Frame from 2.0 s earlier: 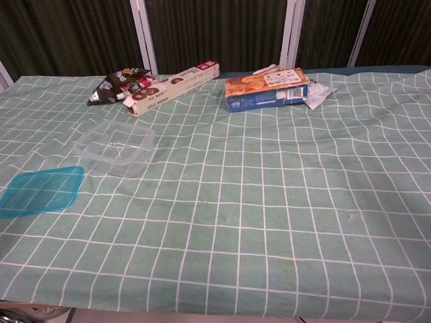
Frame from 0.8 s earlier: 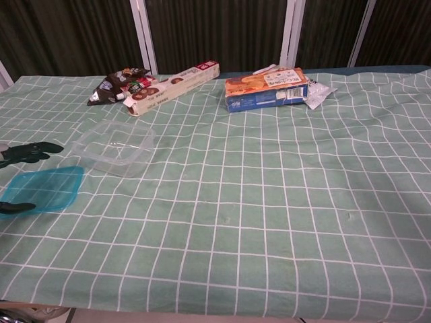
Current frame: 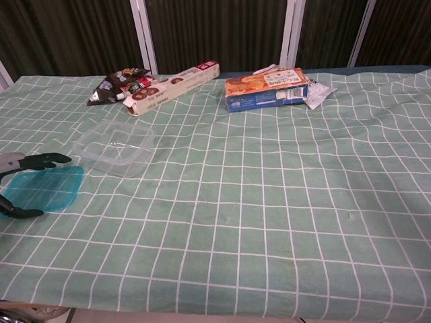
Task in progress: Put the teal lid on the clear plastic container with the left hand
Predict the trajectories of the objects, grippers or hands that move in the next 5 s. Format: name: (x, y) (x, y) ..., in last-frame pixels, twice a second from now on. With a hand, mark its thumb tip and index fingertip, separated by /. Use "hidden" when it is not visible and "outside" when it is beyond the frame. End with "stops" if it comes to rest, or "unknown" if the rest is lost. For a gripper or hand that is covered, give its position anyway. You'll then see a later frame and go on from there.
teal plastic lid: (40, 191) (41, 190) (38, 191) (29, 185) (13, 115) (69, 98) (106, 120) (115, 137) (110, 133) (111, 139) (113, 141)
left five-fingered robot hand: (44, 213)/(71, 160) (51, 213)/(77, 164) (49, 213)/(75, 161) (36, 209)/(65, 154) (11, 145)/(47, 81) (68, 128)/(105, 68) (102, 149)/(145, 96) (108, 162)/(154, 116) (102, 159)/(147, 114) (104, 165)/(149, 122) (106, 167)/(152, 125)

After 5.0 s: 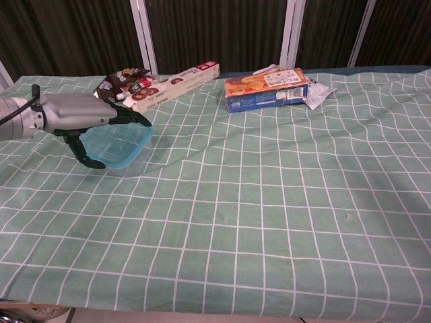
teal plastic lid: (113, 141) (112, 142) (98, 142) (85, 144) (72, 145) stops
clear plastic container: (113, 149) (112, 153) (100, 153) (87, 154) (75, 154) stops
left five-fingered robot hand: (106, 167)/(152, 125) (108, 172)/(152, 133) (101, 170)/(139, 129) (93, 173)/(126, 127) (85, 174)/(113, 127) (84, 175)/(112, 127) (85, 174)/(113, 126) (82, 171)/(108, 131) (75, 161)/(93, 144) (75, 164)/(90, 150) (72, 146)/(87, 136)

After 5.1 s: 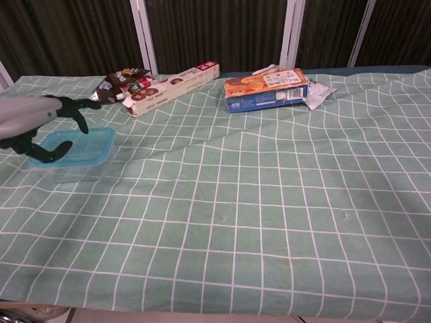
left five-fingered robot hand: (71, 142)/(86, 133) (42, 149)/(59, 144) (41, 164)/(58, 156) (43, 167)/(60, 158) (44, 169)/(62, 159) (43, 171)/(61, 160) (45, 145)/(62, 136) (49, 142)/(64, 133) (49, 148)/(63, 138) (51, 151)/(66, 141) (47, 144)/(65, 132)

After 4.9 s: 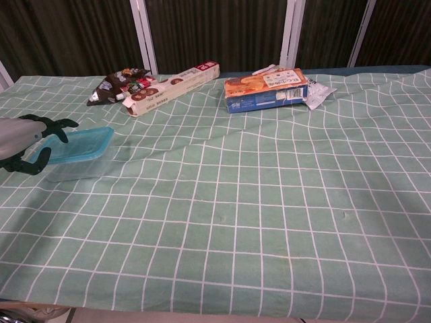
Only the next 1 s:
left five-fingered robot hand: (48, 148)/(67, 142) (40, 126)/(58, 91) outside

